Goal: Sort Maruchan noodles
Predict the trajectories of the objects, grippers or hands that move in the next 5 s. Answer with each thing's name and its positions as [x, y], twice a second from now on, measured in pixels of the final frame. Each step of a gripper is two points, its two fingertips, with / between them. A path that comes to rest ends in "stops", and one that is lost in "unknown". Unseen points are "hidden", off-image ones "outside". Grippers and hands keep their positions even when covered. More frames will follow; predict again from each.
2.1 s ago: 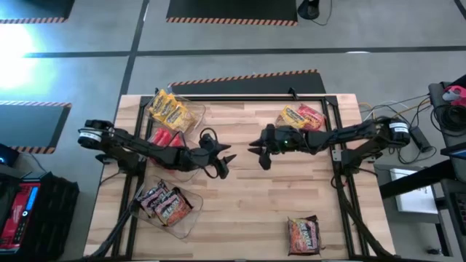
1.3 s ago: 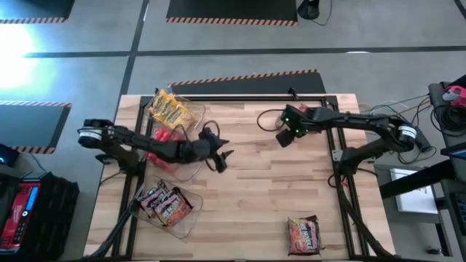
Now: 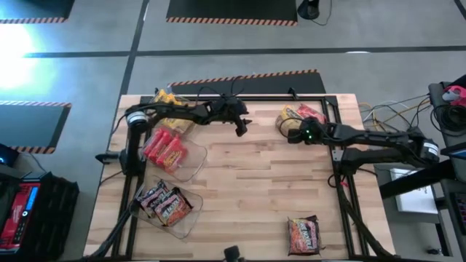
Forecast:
yellow noodle packet: [291, 119] [291, 119] [290, 117] [289, 115] [287, 113] [287, 110] [285, 108] [282, 110] [276, 114] [264, 122] [258, 123]
robot's left gripper: [249, 114]/[252, 121] [250, 107]/[252, 114] [248, 99]/[251, 106] [247, 99]/[249, 106] [245, 104]/[247, 110] [247, 97]/[249, 104] [245, 95]/[247, 102] [248, 104]/[249, 110] [249, 106]/[249, 112] [248, 111]/[248, 116] [249, 106]/[249, 114]
robot's right gripper: [292, 136]/[299, 136] [294, 134]/[301, 136] [295, 130]/[301, 132] [289, 127]/[295, 129] [285, 123]/[291, 124] [287, 118]/[293, 119] [287, 116]/[291, 116] [286, 117]/[289, 117] [280, 122]/[281, 121] [271, 125]/[272, 124] [268, 126]/[269, 125]

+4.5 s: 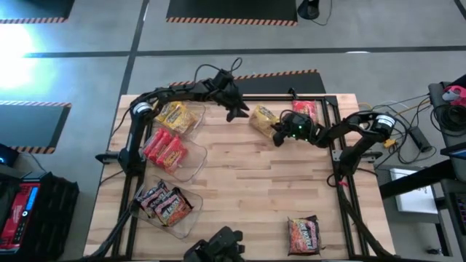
yellow noodle packet: [264, 122] [258, 123] [251, 125] [247, 128] [246, 131] [245, 132] [244, 133] [243, 134] [241, 134] stops
robot's left gripper: [248, 111]/[248, 116] [249, 106]/[249, 114] [249, 107]/[248, 116] [249, 111]/[247, 120] [243, 120]/[240, 128] [243, 123]/[241, 130] [241, 126]/[240, 130] [239, 128]/[239, 130] stops
robot's right gripper: [271, 125]/[272, 124] [268, 126]/[269, 125] [260, 126]/[261, 125] [256, 127]/[257, 125] [256, 126]/[256, 125] [254, 126]/[254, 125] [254, 125]/[254, 124] [256, 126]/[256, 125] [263, 130]/[264, 128] [263, 143]/[264, 143] [256, 147]/[256, 146]

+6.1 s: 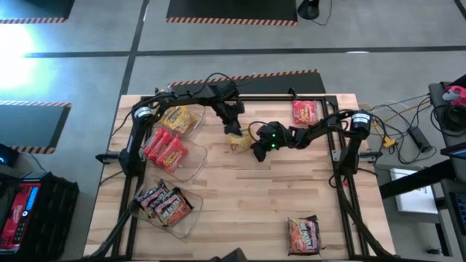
robot's right gripper: [250, 144]/[251, 144] [250, 141]/[250, 141] [248, 140]/[249, 140] [248, 140]/[249, 140] [251, 139]/[252, 138] [255, 136]/[255, 135] [260, 137]/[260, 137] [262, 139]/[266, 134] [257, 133]/[260, 130] [249, 137]/[250, 135] [248, 139]/[249, 137]

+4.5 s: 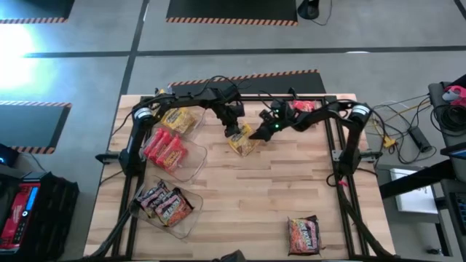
yellow noodle packet: [244, 140] [245, 140] [246, 142] [248, 139] [251, 132] [252, 129] [252, 128] [251, 129] [247, 126] [227, 104] [203, 98]
robot's left gripper: [239, 133]/[239, 133] [241, 133]/[241, 133] [241, 131]/[242, 133] [243, 130]/[242, 135] [254, 123]/[253, 129] [253, 124]/[252, 129] [252, 124]/[252, 130] [251, 126]/[251, 129] [248, 125]/[248, 128] [229, 101]/[231, 104] [206, 92]/[208, 96]
robot's right gripper: [249, 137]/[250, 135] [248, 139]/[249, 137] [249, 140]/[249, 138] [254, 138]/[253, 135] [257, 132]/[257, 128] [257, 129]/[257, 125] [256, 127]/[256, 123] [256, 128]/[256, 122] [265, 125]/[266, 116] [265, 123]/[268, 115] [269, 120]/[272, 112]

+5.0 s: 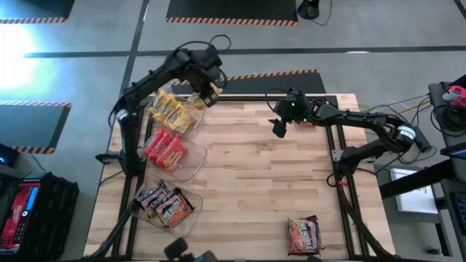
yellow noodle packet: [203, 98] [196, 106] [189, 114] [185, 119] stops
robot's left gripper: [206, 92]/[208, 96] [185, 110]/[189, 113] [190, 121]/[193, 124] [182, 106]/[188, 112] [224, 108]/[229, 115] [239, 144]/[242, 153] [247, 152]/[249, 161] [247, 148]/[250, 157] [247, 148]/[249, 157] [247, 159]/[249, 168] [244, 162]/[245, 171]
robot's right gripper: [269, 120]/[272, 112] [269, 120]/[272, 112] [269, 120]/[272, 112] [269, 120]/[272, 112] [269, 120]/[272, 112] [269, 120]/[272, 112] [267, 118]/[271, 111] [265, 113]/[270, 107] [265, 113]/[270, 109] [257, 148]/[260, 147] [269, 190]/[276, 189]

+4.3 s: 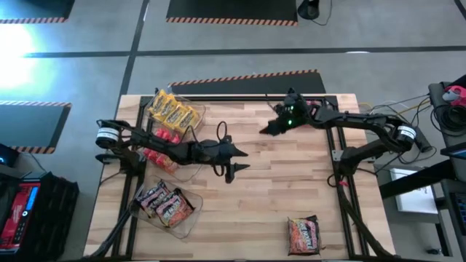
black and orange noodle packet: [304, 236] [304, 236] [304, 236] [304, 236] [304, 236] [292, 226] [283, 216] [277, 216] stops
robot's left gripper: [248, 156]/[250, 165] [246, 160]/[247, 169] [244, 164]/[245, 173] [260, 187]/[258, 197] [270, 193]/[269, 202] [270, 197]/[268, 206] [269, 197]/[268, 206] [270, 192]/[269, 201] [270, 195]/[268, 203] [267, 210]/[263, 219] [264, 212]/[260, 220]
robot's right gripper: [260, 131]/[264, 130] [262, 174]/[268, 172] [289, 205]/[297, 203] [312, 233]/[322, 229] [315, 238]/[325, 233] [301, 230]/[310, 226] [287, 210]/[295, 206] [278, 219]/[286, 214] [286, 231]/[295, 228] [282, 224]/[291, 220] [280, 218]/[288, 213]

